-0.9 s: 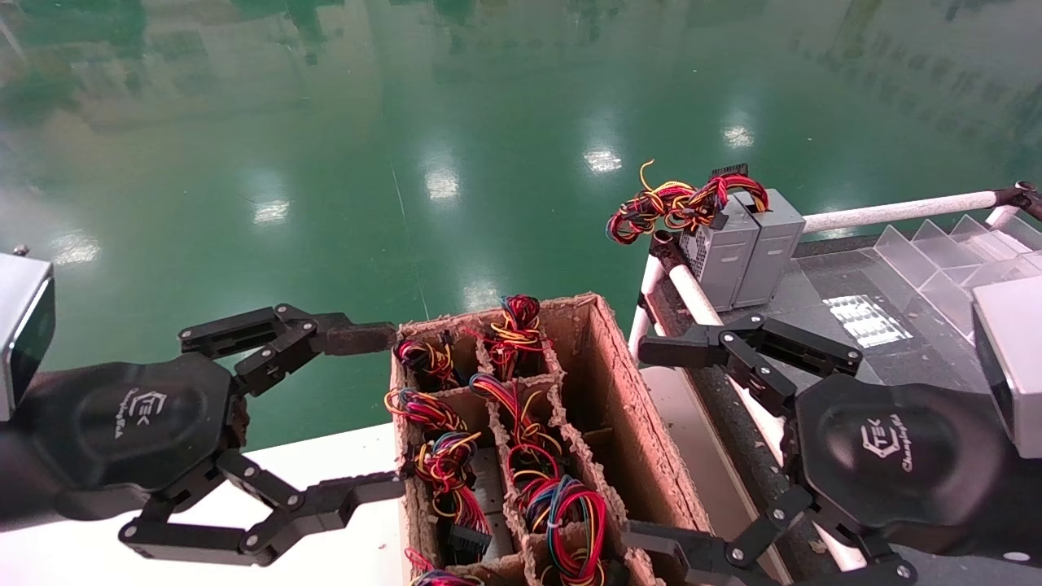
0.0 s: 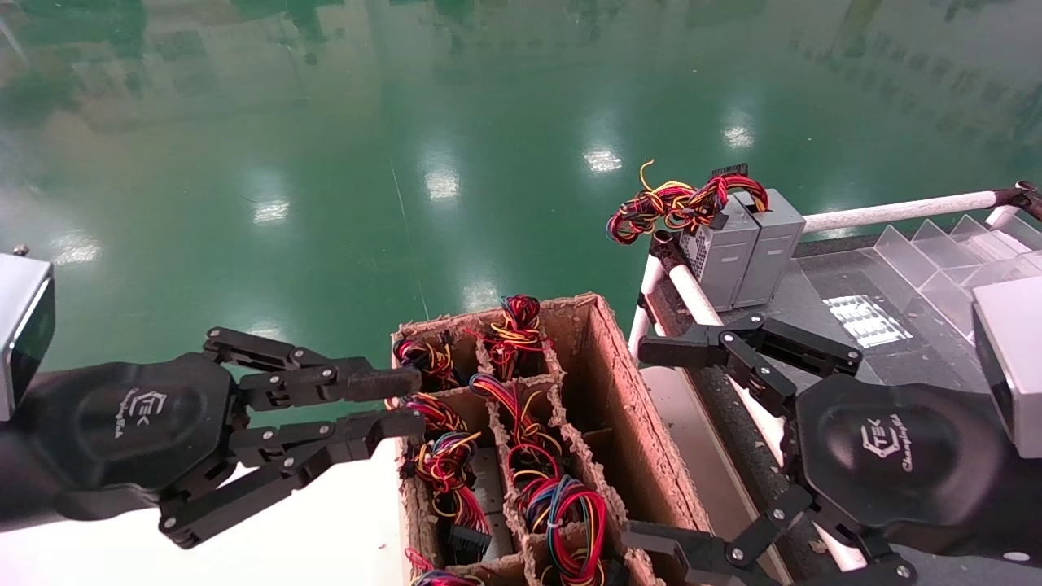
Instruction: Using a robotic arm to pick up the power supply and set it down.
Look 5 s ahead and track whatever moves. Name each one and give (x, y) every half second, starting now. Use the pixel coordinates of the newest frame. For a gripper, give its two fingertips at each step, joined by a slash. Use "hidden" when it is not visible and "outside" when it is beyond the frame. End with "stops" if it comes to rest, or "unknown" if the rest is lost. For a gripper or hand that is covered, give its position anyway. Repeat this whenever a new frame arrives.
grey power supply with coloured cables: (568, 557) (568, 557) (568, 557) (568, 557) (568, 557) (568, 557) (568, 557) (571, 559) (586, 540) (665, 357) (801, 260)
robot's left gripper: (422, 421)/(418, 373) (423, 402)/(422, 390) (423, 404)/(422, 388) (420, 431)/(415, 364) (407, 471)/(399, 336) (395, 491)/(387, 325) stops
robot's right gripper: (660, 537)/(663, 393) (660, 537)/(663, 393) (660, 533)/(664, 392) (634, 540)/(645, 435) (597, 558)/(609, 472) (587, 565)/(597, 492) (582, 556)/(589, 513) (579, 534)/(581, 520) (594, 459)/(595, 453) (725, 220)/(726, 215) (861, 116)/(865, 113)

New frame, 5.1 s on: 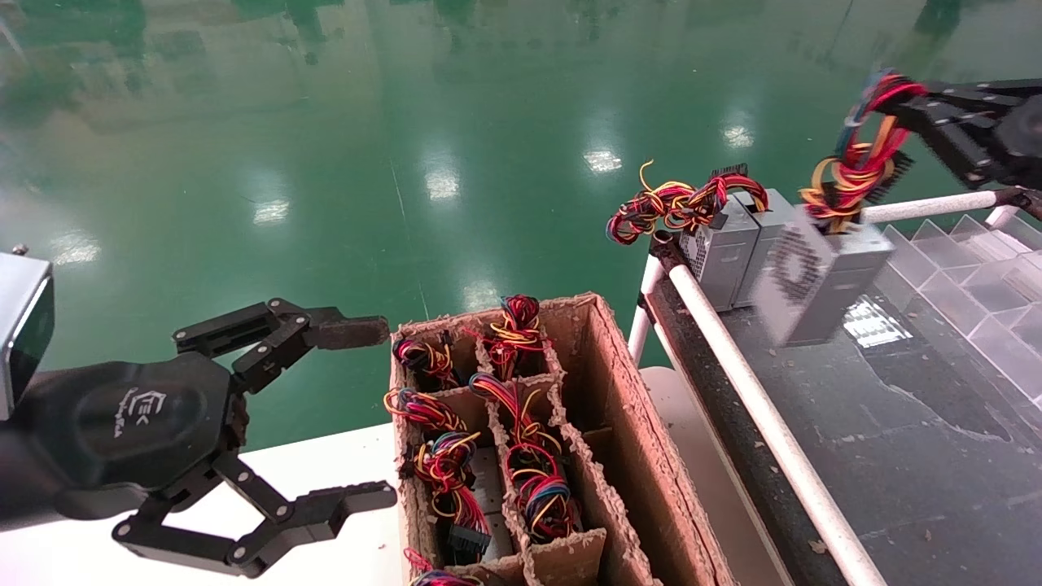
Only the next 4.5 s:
grey power supply with coloured cables: (830, 247) (851, 240) (872, 233) (851, 227) (820, 222) (807, 222) stops
robot's right gripper: (880, 115)/(884, 112) (916, 135)/(920, 132) (916, 122)/(920, 120) (857, 111)/(862, 109) (835, 119)/(840, 116) (838, 114)/(854, 106) (827, 89)/(870, 70) (785, 109)/(842, 72) (727, 191)/(775, 132) unknown

